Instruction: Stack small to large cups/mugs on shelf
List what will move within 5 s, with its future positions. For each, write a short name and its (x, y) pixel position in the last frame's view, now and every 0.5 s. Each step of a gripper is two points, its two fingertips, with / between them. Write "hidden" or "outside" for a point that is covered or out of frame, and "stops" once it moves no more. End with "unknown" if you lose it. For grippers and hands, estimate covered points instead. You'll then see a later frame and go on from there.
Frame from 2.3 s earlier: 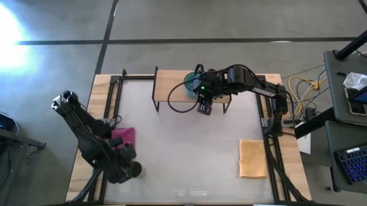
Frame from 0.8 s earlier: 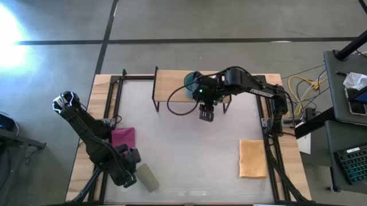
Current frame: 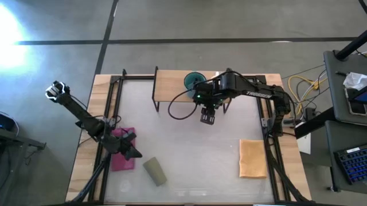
olive green tumbler: (155, 172) (157, 171) (159, 173) (161, 180) (160, 182) (159, 182) (159, 183) (158, 184) (158, 185) (158, 177) (156, 155)
robot's left gripper: (141, 157)/(142, 157) (150, 157)/(150, 158) (154, 163)/(154, 164) (154, 172)/(153, 173) (155, 174)/(155, 175) (155, 175)/(154, 176) (155, 175)/(155, 176) (158, 174)/(158, 174) (155, 177)/(155, 177) (157, 171)/(157, 171) (149, 153)/(149, 153)
robot's right gripper: (204, 112)/(205, 106) (204, 109)/(206, 103) (204, 107)/(206, 101) (204, 107)/(206, 101) (207, 110)/(209, 105) (200, 139)/(201, 139) (185, 181)/(185, 181) (176, 197)/(176, 197) (172, 197)/(172, 197) (172, 197)/(172, 197) (168, 186)/(168, 186)

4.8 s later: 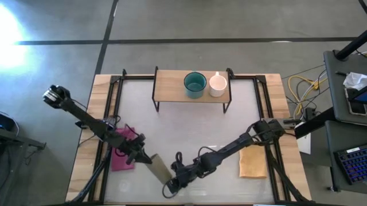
olive green tumbler: (159, 169) (156, 138) (156, 112) (159, 95) (163, 86) (165, 84) stops
robot's left gripper: (152, 163)/(152, 163) (142, 136)/(142, 136) (149, 115)/(149, 115) (159, 96)/(159, 96) (163, 83)/(163, 83) (167, 82)/(167, 82) (168, 83)/(168, 83) (168, 81)/(168, 84) (169, 80)/(169, 83) (169, 78)/(169, 82) (166, 87)/(166, 90)
robot's right gripper: (170, 190)/(170, 190) (166, 179)/(166, 179) (162, 166)/(162, 166) (164, 167)/(164, 167) (167, 165)/(167, 165) (172, 160)/(172, 160) (172, 161)/(172, 161) (173, 162)/(173, 162) (173, 164)/(173, 164) (179, 146)/(179, 146) (204, 102)/(204, 102)

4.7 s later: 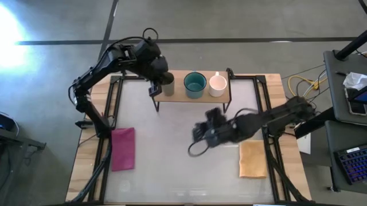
robot's left gripper: (166, 78)/(167, 81) (165, 97)/(165, 100) (161, 104)/(161, 108) (162, 107)/(162, 110) (159, 103)/(158, 107) (144, 101)/(142, 105) (133, 118)/(130, 121) (119, 108)/(118, 111) (133, 113)/(132, 116) (136, 108)/(137, 109) (138, 111)/(139, 113)
robot's right gripper: (194, 125)/(194, 125) (204, 96)/(204, 96) (203, 92)/(203, 92) (199, 91)/(199, 91) (200, 93)/(200, 93) (220, 115)/(220, 115) (216, 130)/(216, 130) (240, 121)/(240, 121) (246, 123)/(246, 123) (241, 125)/(241, 125) (234, 130)/(234, 130)

